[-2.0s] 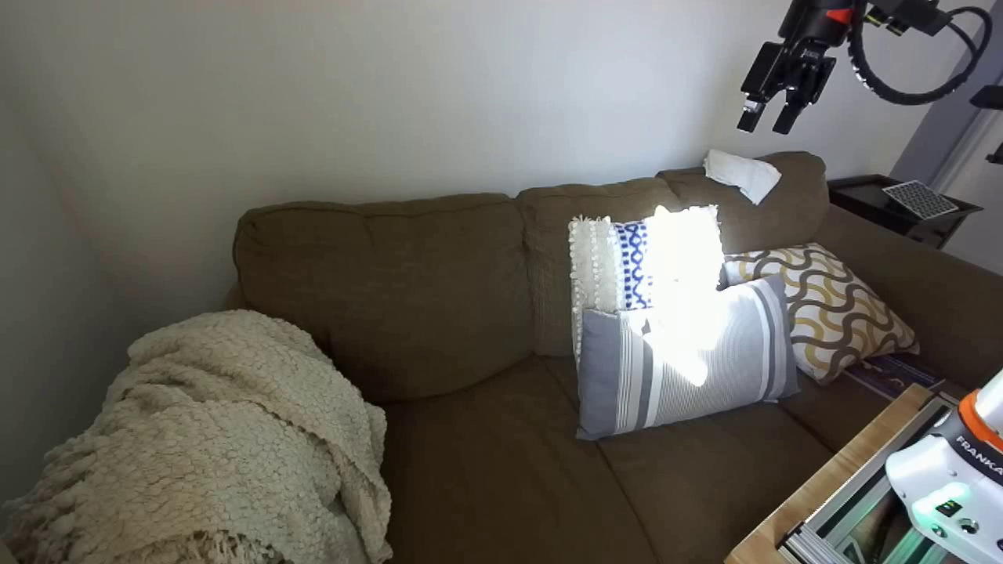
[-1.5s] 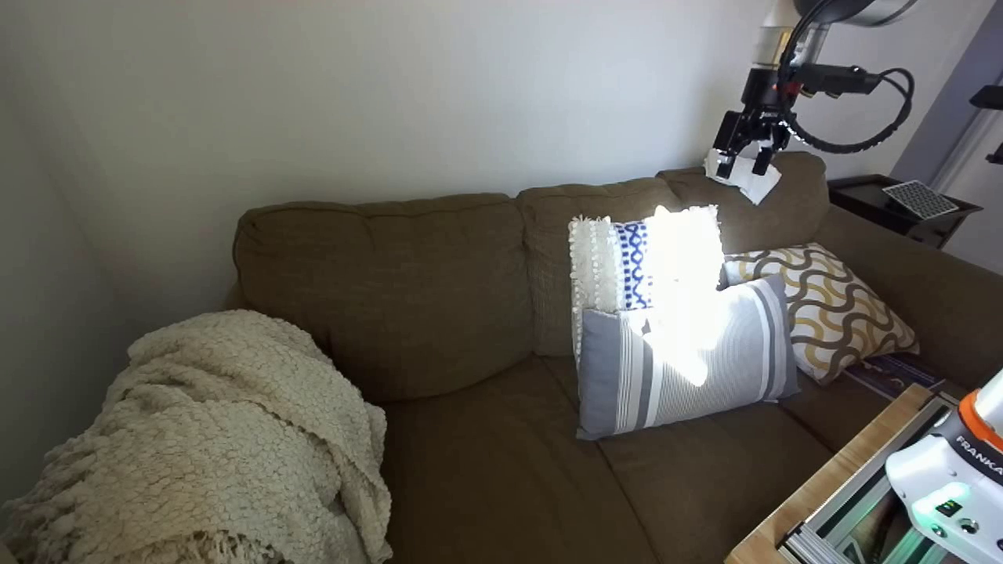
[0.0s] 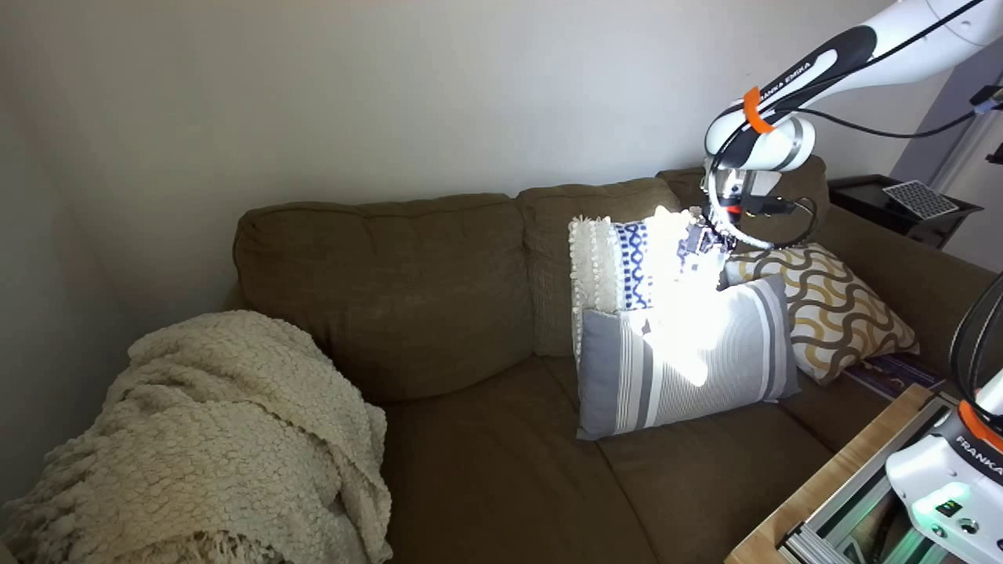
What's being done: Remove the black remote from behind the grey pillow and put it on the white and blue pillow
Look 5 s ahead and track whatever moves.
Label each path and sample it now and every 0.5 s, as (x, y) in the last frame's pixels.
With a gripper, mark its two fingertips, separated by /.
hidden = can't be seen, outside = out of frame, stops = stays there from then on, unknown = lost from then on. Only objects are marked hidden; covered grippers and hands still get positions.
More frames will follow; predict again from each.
gripper: (717, 269)/(696, 273) (714, 283)/(691, 286) (704, 287)/(678, 290) (700, 296)/(678, 298) (691, 300)/(684, 301) (697, 295)/(680, 296) (694, 289)/(667, 289) (700, 290)/(673, 292) (702, 301)/(678, 303) (694, 306)/(675, 305) (686, 305)/(673, 303)

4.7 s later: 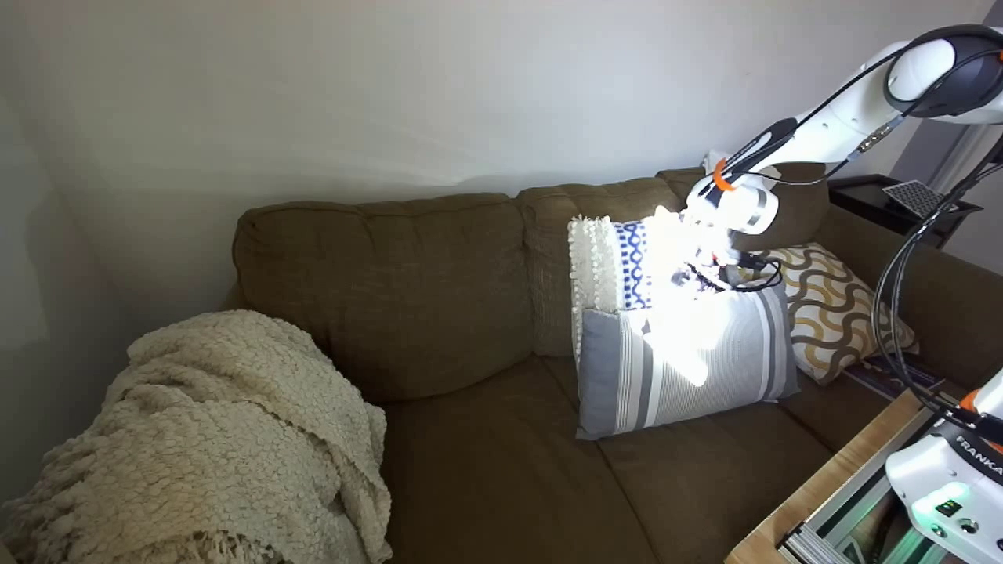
black remote: (672, 309) (676, 294) (681, 276) (693, 238) (702, 193) (692, 178) (682, 191) (676, 201) (677, 198) (674, 209) (660, 241)
gripper: (688, 306)/(674, 304) (685, 304)/(673, 302) (695, 274)/(683, 272) (709, 229)/(695, 228) (722, 173)/(707, 172) (712, 150)/(696, 151) (701, 168)/(685, 171) (697, 180)/(681, 184) (702, 170)/(686, 175) (696, 186)/(681, 191) (680, 218)/(665, 223)

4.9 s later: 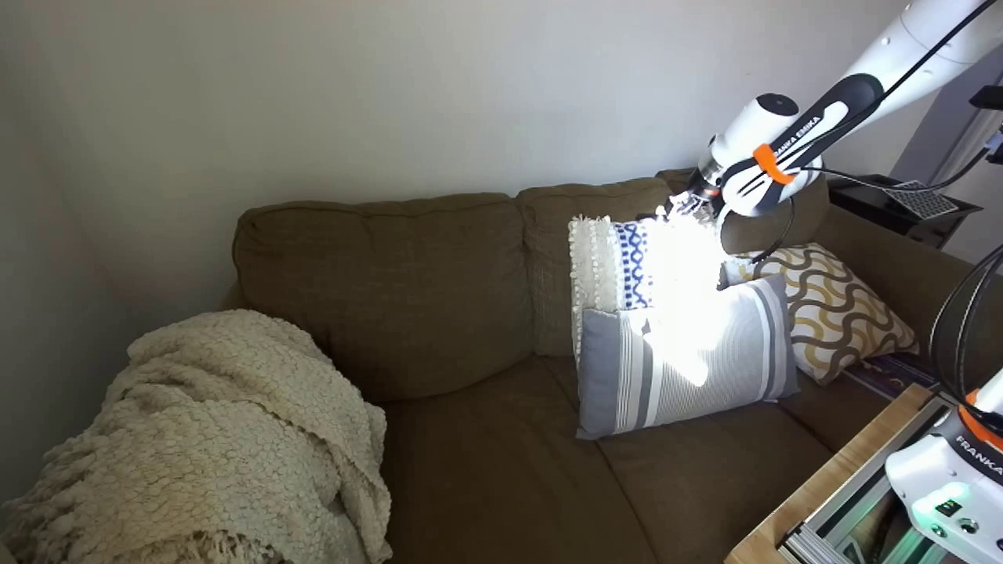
black remote: (660, 241) (662, 243) (665, 244) (668, 250) (670, 260) (671, 276) (669, 280) (676, 264) (688, 230) (691, 215) (688, 212)
gripper: (680, 217)/(666, 221) (682, 217)/(667, 220) (694, 212)/(669, 217) (700, 220)/(673, 227) (703, 240)/(677, 247) (693, 259)/(668, 267) (681, 265)/(667, 270) (685, 248)/(671, 253) (702, 194)/(688, 196) (701, 196)/(686, 198) (697, 188)/(683, 190)

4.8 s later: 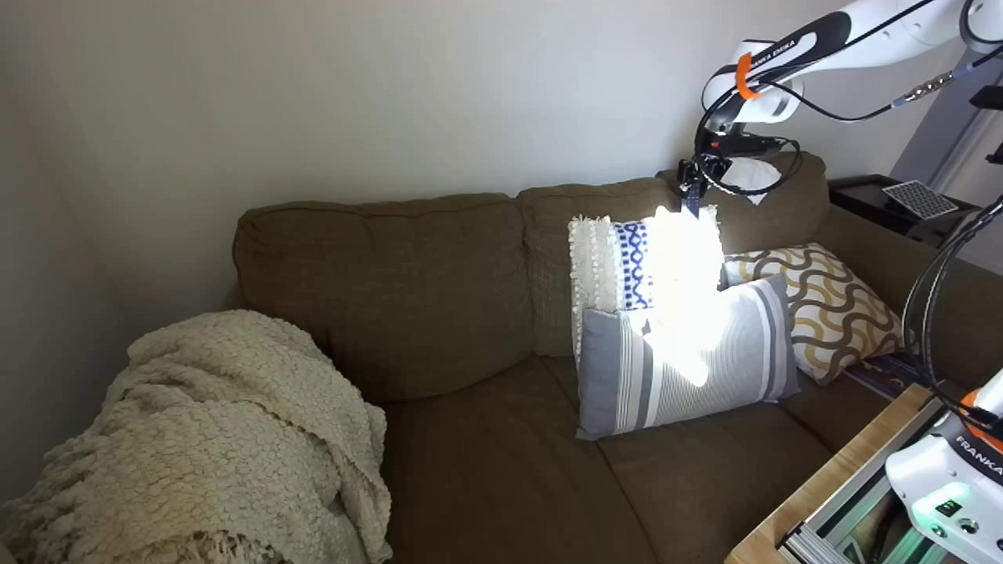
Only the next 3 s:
black remote: (690, 219) (685, 203) (680, 211) (675, 214) (670, 216) stops
gripper: (699, 196)/(684, 198) (692, 180)/(678, 181) (681, 190)/(667, 191) (675, 195)/(661, 197) (669, 199)/(655, 201) (660, 198)/(646, 199) (666, 188)/(642, 189)

